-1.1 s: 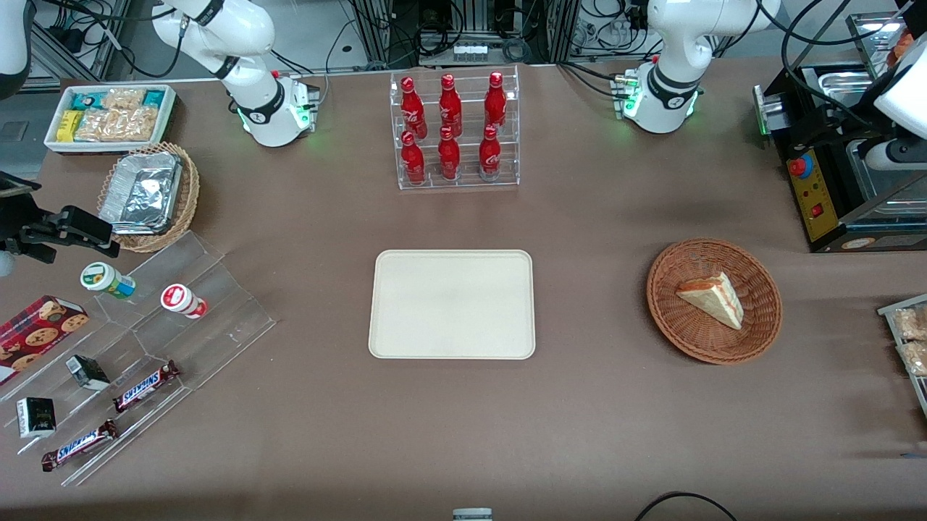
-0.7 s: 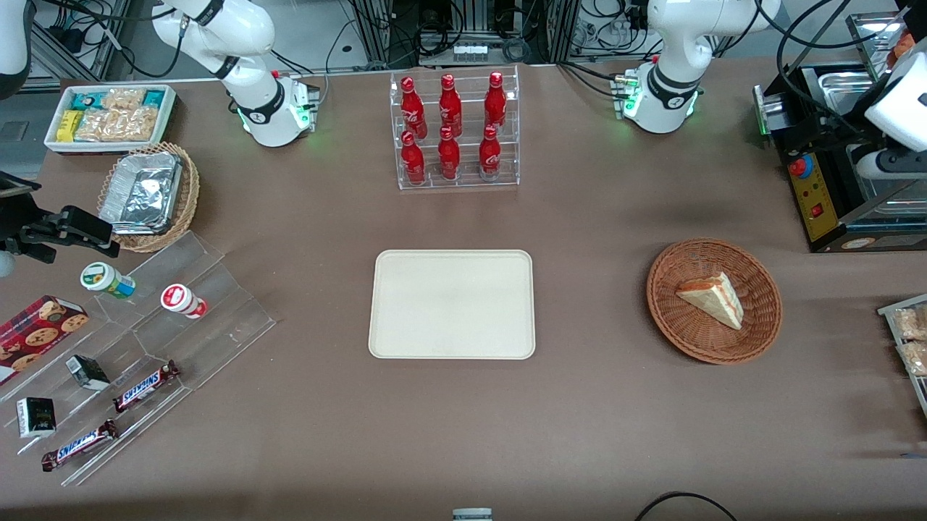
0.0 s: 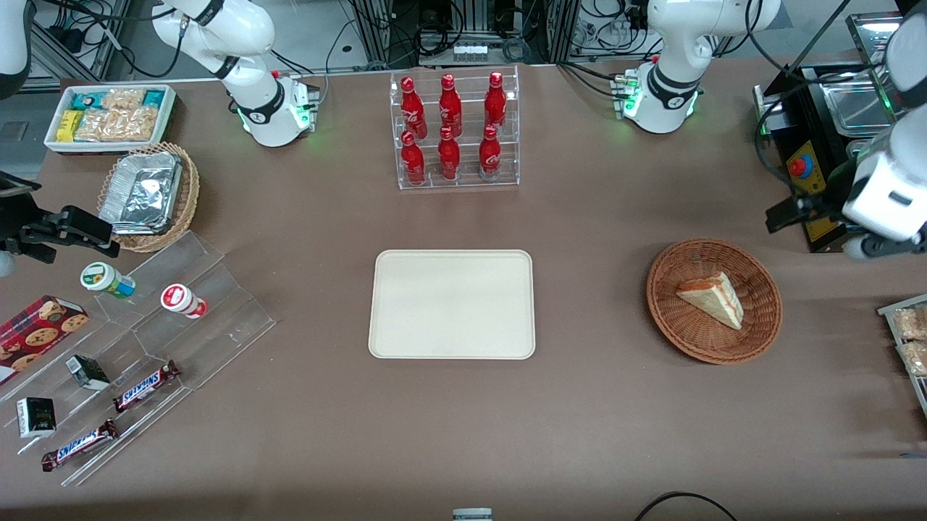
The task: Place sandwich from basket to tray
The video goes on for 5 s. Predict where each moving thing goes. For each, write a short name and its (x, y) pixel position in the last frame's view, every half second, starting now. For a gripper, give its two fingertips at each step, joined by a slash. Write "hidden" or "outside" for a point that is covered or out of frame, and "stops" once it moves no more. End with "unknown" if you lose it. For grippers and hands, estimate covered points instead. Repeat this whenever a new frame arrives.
triangular sandwich: (713, 300) (713, 300) (713, 300) (713, 300) (713, 300) (713, 300) (713, 300) (713, 300) (711, 304) (689, 304) (615, 289)
gripper: (771, 228)/(826, 217) (754, 267)/(800, 247) (718, 289)/(755, 261) (729, 290)/(757, 260) (736, 292)/(754, 259) (719, 297)/(732, 263) (713, 299)/(726, 265) (708, 297)/(718, 270) (711, 292)/(714, 284) (691, 287)/(695, 282) (610, 266)/(616, 262)

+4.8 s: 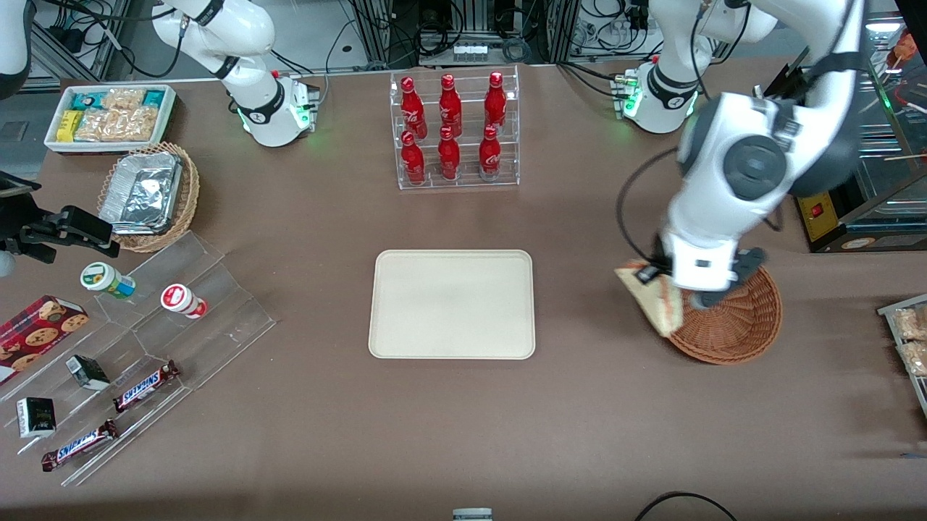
triangular sandwich: (652, 297) (570, 280) (501, 293) (496, 296) stops
gripper: (654, 276)/(660, 272) (564, 252)/(571, 249) (496, 265)/(503, 263) (487, 273)/(493, 272) (492, 277)/(498, 276) (494, 280)/(502, 278) (478, 282)/(511, 276) (518, 279)/(563, 262) (605, 265)/(656, 247) (701, 238)/(757, 227) (770, 190)/(826, 183)

